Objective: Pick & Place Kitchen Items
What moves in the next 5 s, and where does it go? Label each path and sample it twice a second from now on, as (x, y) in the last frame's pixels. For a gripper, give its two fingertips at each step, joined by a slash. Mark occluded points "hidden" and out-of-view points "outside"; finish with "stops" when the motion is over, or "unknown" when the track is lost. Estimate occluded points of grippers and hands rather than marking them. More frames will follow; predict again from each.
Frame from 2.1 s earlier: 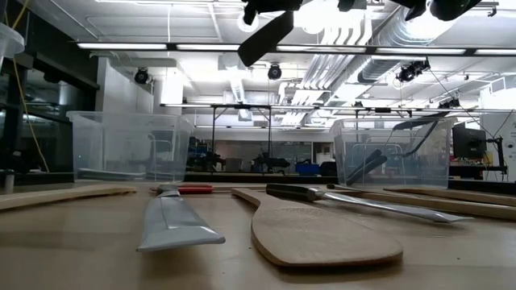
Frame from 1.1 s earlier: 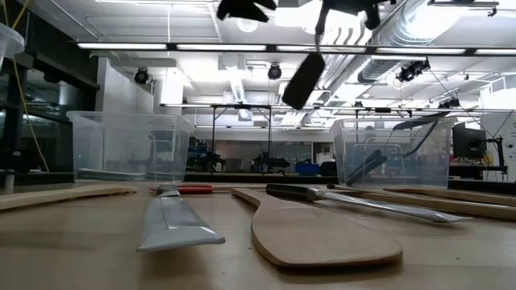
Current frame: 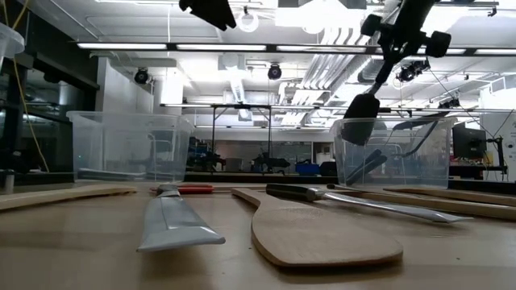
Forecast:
black plastic spatula: (368, 103) (368, 123) (377, 132) (391, 142) stops
robot's left gripper: (226, 29)/(234, 27) (222, 33)/(229, 32) (222, 33)/(230, 32) (221, 33)/(229, 32) (221, 34)/(229, 32) (217, 37)/(226, 35) (204, 47)/(215, 43) (196, 51)/(209, 46) (183, 56)/(193, 53) (180, 57)/(189, 54) (178, 58)/(185, 55)
robot's right gripper: (387, 60)/(394, 62) (383, 80)/(389, 82) (384, 89)/(395, 91) (379, 92)/(393, 93) (383, 76)/(397, 78) (368, 50)/(379, 55) (356, 24)/(359, 38) (345, 8)/(345, 27) (318, 38)/(324, 55) (275, 36)/(284, 56) (264, 43)/(276, 56)

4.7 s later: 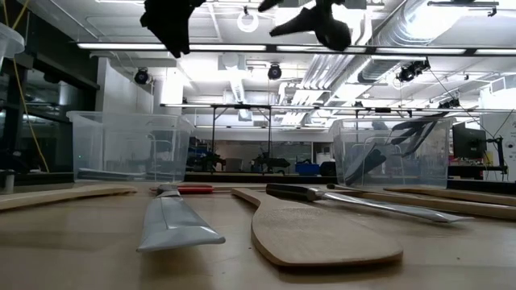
metal icing spatula with black handle: (360, 202) (360, 202) (360, 202) (360, 202) (360, 202) (362, 202) (363, 189) (362, 150) (361, 99) (358, 80) (351, 83)
robot's left gripper: (180, 57)/(188, 54) (174, 65)/(180, 63) (164, 86)/(169, 83) (167, 85)/(172, 82) (167, 85)/(173, 82) (167, 85)/(173, 82) (167, 85)/(173, 82) (183, 82)/(190, 77) (222, 65)/(229, 57) (260, 33)/(265, 20) (279, 56)/(283, 46)
robot's right gripper: (262, 12)/(272, 33) (277, 75)/(288, 83) (286, 136)/(302, 142) (293, 167)/(317, 169) (296, 186)/(321, 185) (299, 199)/(317, 198) (306, 196)/(313, 196) (307, 140)/(313, 142) (327, 87)/(330, 90) (328, 73)/(328, 77) (323, 78)/(323, 81)

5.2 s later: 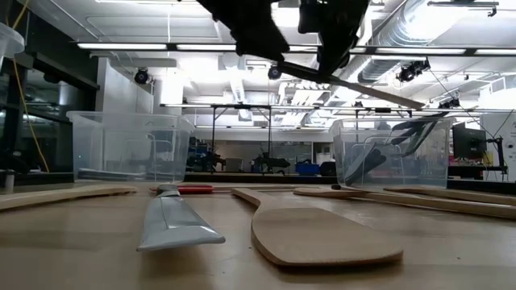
metal icing spatula with black handle: (347, 85) (344, 80) (342, 81) (334, 85) (321, 91) (309, 96) (268, 86) (221, 71) (174, 74) (154, 98) (153, 114)
robot's left gripper: (284, 60)/(289, 51) (288, 74)/(294, 65) (289, 76)/(295, 67) (290, 80)/(293, 76) (285, 84)/(288, 80) (263, 84)/(266, 82) (237, 67)/(240, 65) (194, 57)/(197, 56) (142, 54)/(146, 55) (129, 80)/(132, 82) (131, 102)/(134, 102)
robot's right gripper: (321, 77)/(321, 80) (318, 74)/(317, 77) (317, 71)/(316, 75) (314, 76)/(313, 79) (318, 75)/(316, 82) (327, 59)/(326, 70) (338, 46)/(338, 55) (340, 49)/(342, 58) (338, 51)/(341, 59) (329, 46)/(333, 54) (329, 46)/(333, 54)

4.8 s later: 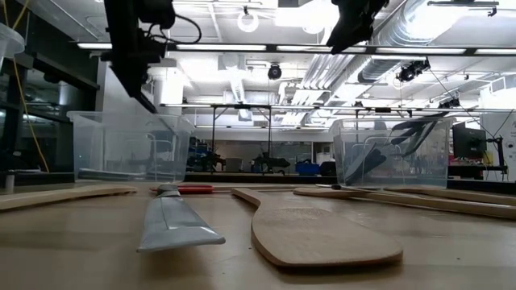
metal icing spatula with black handle: (154, 112) (153, 117) (152, 122) (133, 159) (128, 171) stops
robot's left gripper: (134, 96)/(137, 97) (129, 104)/(133, 104) (130, 107)/(135, 106) (126, 110)/(134, 109) (127, 110)/(135, 108) (140, 93)/(148, 89) (162, 75)/(165, 68) (182, 47)/(182, 35) (193, 38)/(190, 20) (193, 89)/(178, 76) (208, 144)/(165, 146)

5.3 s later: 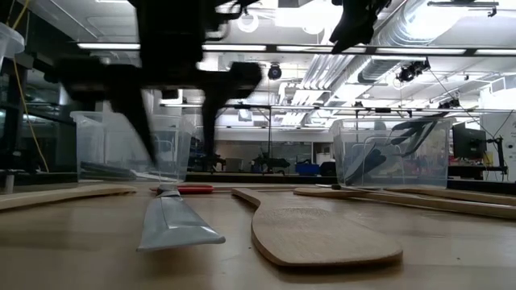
metal icing spatula with black handle: (176, 218) (149, 219) (127, 218) (125, 219) (124, 219) (135, 219) (190, 217) (219, 197) (241, 148) (255, 100) (236, 77)
robot's left gripper: (209, 161)/(162, 167) (205, 179)/(157, 184) (218, 169)/(173, 175) (186, 170)/(137, 171) (191, 191)/(143, 194) (169, 213)/(134, 213) (159, 214)/(141, 214) (163, 201)/(146, 201) (192, 157)/(180, 156) (231, 113)/(227, 113) (220, 81)/(219, 82)
robot's right gripper: (332, 42)/(334, 53) (334, 42)/(335, 54) (334, 43)/(336, 54) (334, 43)/(336, 55) (334, 43)/(336, 54) (337, 44)/(338, 56) (342, 57)/(342, 69) stops

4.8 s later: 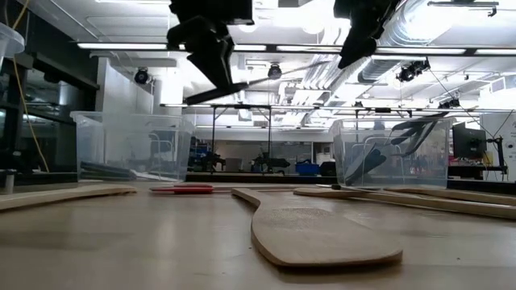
metal icing spatula with black handle: (252, 83) (214, 68) (182, 85) (151, 103) (138, 117) (132, 126) (131, 127) (129, 150) (127, 168) stops
robot's left gripper: (231, 92)/(229, 92) (199, 72)/(199, 74) (164, 84)/(167, 86) (141, 104)/(143, 106) (126, 118)/(129, 120) (124, 126)/(126, 128) (123, 127)/(125, 128) (123, 126)/(126, 129) (127, 125)/(127, 125) (148, 89)/(148, 89) (174, 53)/(174, 53)

